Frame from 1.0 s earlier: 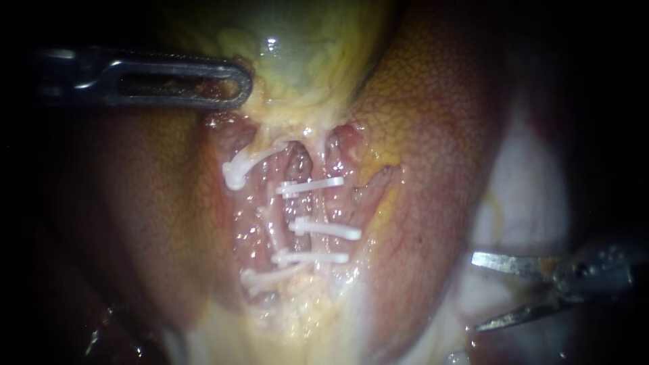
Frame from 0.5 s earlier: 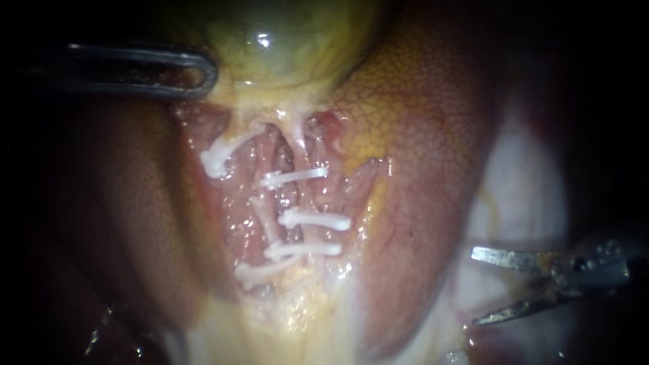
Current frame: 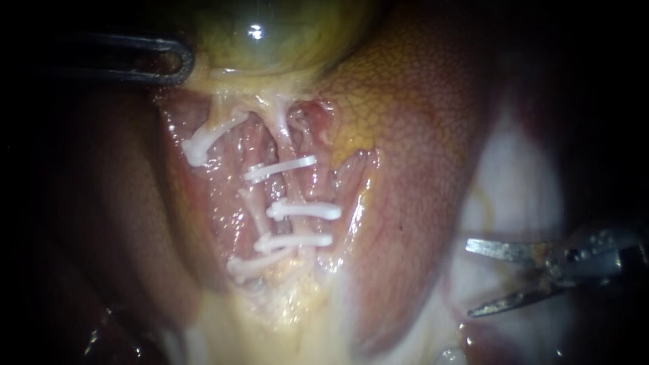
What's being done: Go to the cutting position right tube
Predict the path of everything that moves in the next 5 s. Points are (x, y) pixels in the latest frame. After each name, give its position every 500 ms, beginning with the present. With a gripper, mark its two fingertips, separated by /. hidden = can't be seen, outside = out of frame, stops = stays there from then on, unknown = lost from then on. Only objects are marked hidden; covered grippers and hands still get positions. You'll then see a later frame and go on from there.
left gripper: (192, 63)/(192, 54) (192, 63)/(192, 54) (197, 65)/(196, 56) (200, 66)/(199, 57) (201, 67)/(200, 58) (201, 67)/(200, 58) (201, 67)/(200, 58) (203, 67)/(202, 58) stops
right gripper: (467, 244)/(467, 313) (427, 209)/(427, 277) (379, 176)/(372, 236) (354, 170)/(344, 221) (320, 176)/(309, 221) (312, 182)/(293, 221) (301, 187)/(279, 225) (251, 192)/(261, 233) (227, 190)/(251, 230) (216, 191)/(250, 231) (218, 187)/(253, 227)

